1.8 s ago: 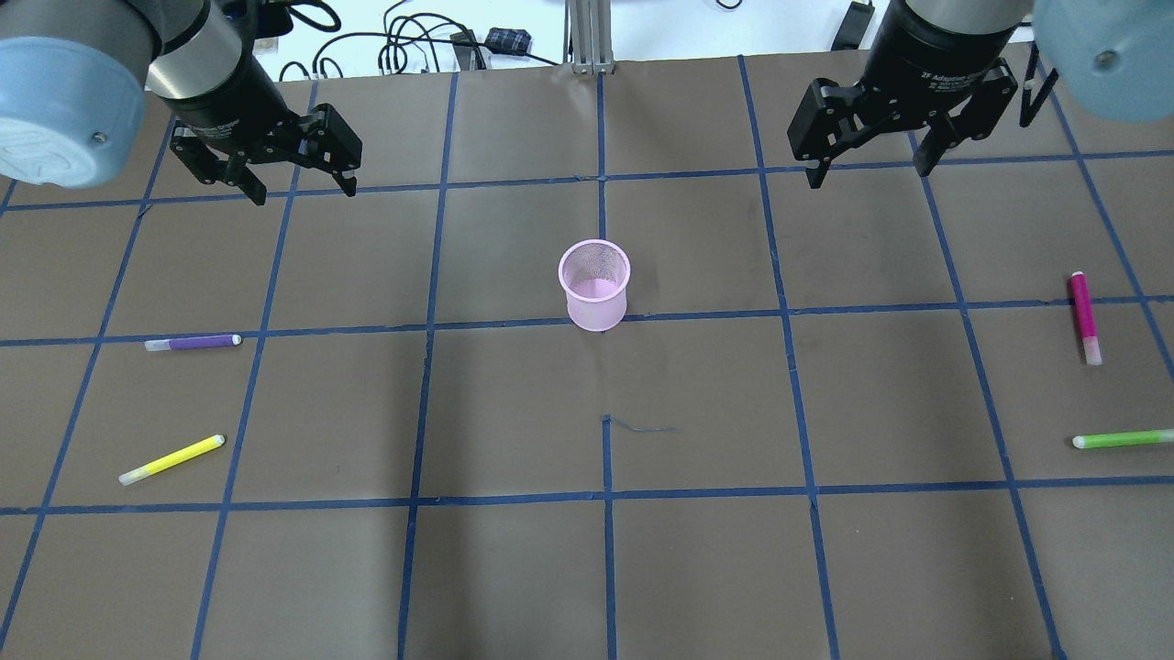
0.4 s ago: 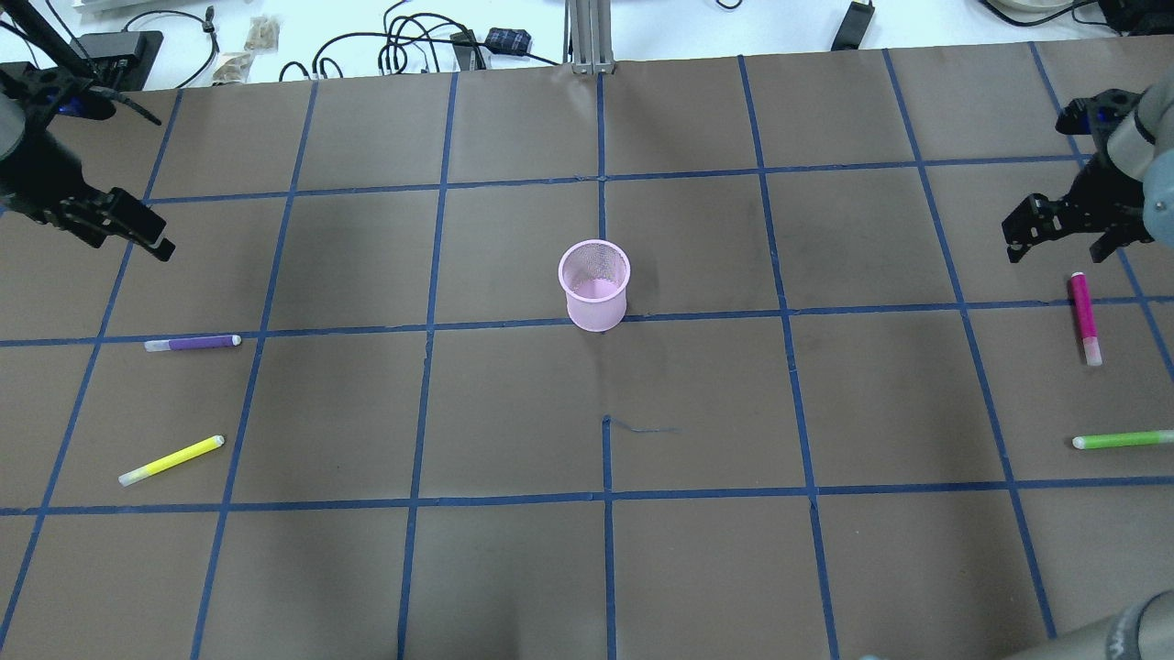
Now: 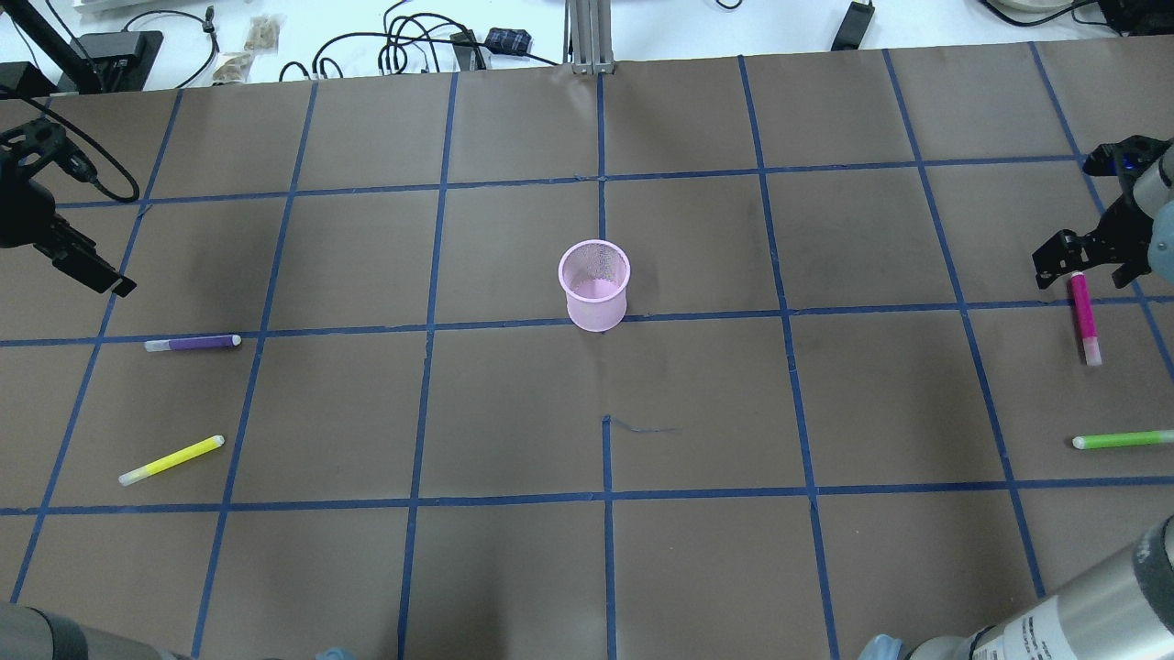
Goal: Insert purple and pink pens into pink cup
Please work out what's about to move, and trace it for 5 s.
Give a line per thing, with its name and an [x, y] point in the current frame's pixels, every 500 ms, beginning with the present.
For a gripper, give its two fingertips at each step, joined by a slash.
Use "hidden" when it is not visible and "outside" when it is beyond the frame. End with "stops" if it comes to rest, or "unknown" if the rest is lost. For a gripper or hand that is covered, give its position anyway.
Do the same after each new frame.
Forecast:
pink pen: [1084, 317] [1084, 317] [1084, 317] [1091, 312] [1079, 281] [1003, 234] [865, 226] [727, 218] [648, 215] [620, 216] [594, 217]
robot's left gripper: [92, 252]/[130, 289] [154, 248]/[154, 304] [222, 239]/[209, 295] [218, 252]/[203, 306] [233, 285]/[217, 336] [238, 301]/[223, 354] [233, 311]/[220, 366] [230, 319]/[220, 361] [223, 337]/[222, 342] [221, 318]/[220, 323] [212, 247]/[211, 252]
robot's right gripper: [1043, 282]/[1115, 282] [1052, 293]/[1118, 294] [1055, 307]/[1113, 309] [1076, 310]/[1091, 311] [1080, 264]/[1094, 264] [1000, 211]/[1015, 209] [899, 207]/[913, 204] [708, 196]/[722, 194] [607, 199]/[621, 198] [589, 218]/[603, 219] [585, 221]/[598, 222]

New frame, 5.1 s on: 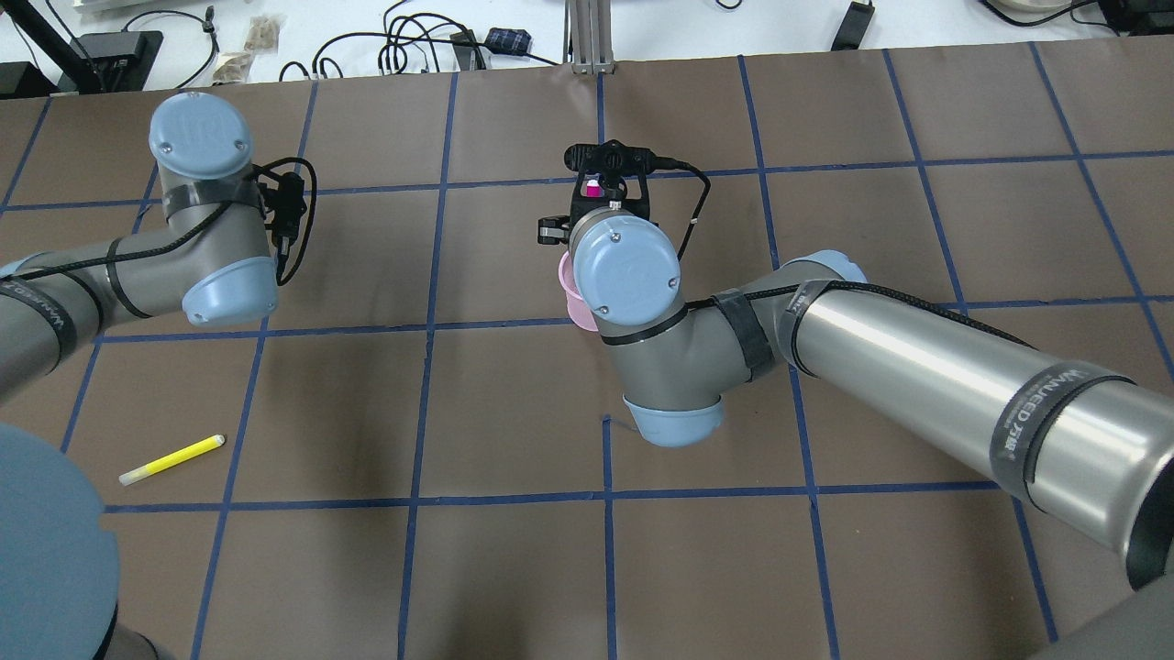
purple pen: hidden [248, 212] [305, 201] [410, 196] [499, 179] [534, 193] [556, 219] [573, 252] [578, 265] [580, 272] [580, 275]
pink pen: [594, 218] hidden [600, 271] stops
robot's left gripper: [215, 234]/[214, 240] [250, 202]/[250, 208] [313, 184]/[315, 190] [422, 176]/[425, 181] [507, 152]/[512, 155] [515, 149]/[521, 148] [545, 207]/[550, 203] [547, 232]/[552, 228] [537, 248]/[568, 224] [524, 256]/[580, 212] [496, 209]/[555, 166]
robot's right gripper: [585, 223]/[598, 223] [583, 228]/[603, 229] [583, 196]/[647, 204] [680, 194]/[751, 208] [746, 192]/[834, 199] [786, 205]/[883, 204] [791, 197]/[886, 190] [796, 201]/[891, 191] stops

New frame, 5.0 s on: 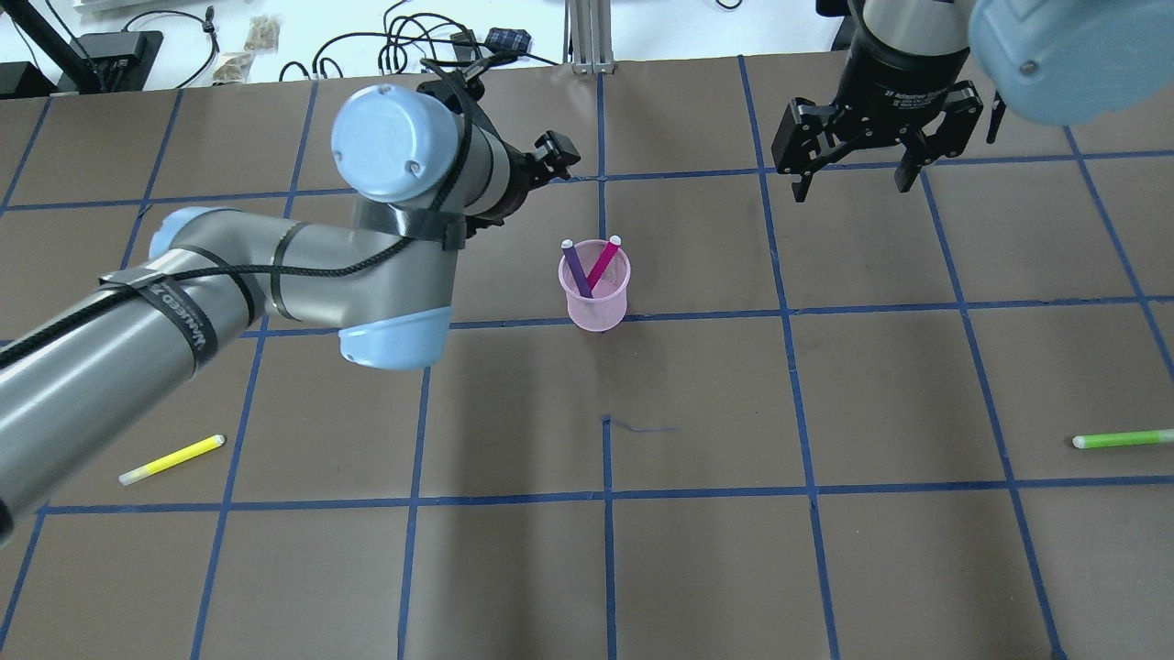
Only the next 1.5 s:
robot's left gripper: [499, 213]/[558, 170] [404, 153]/[476, 116] [315, 199]/[403, 192] [291, 222]/[380, 233]

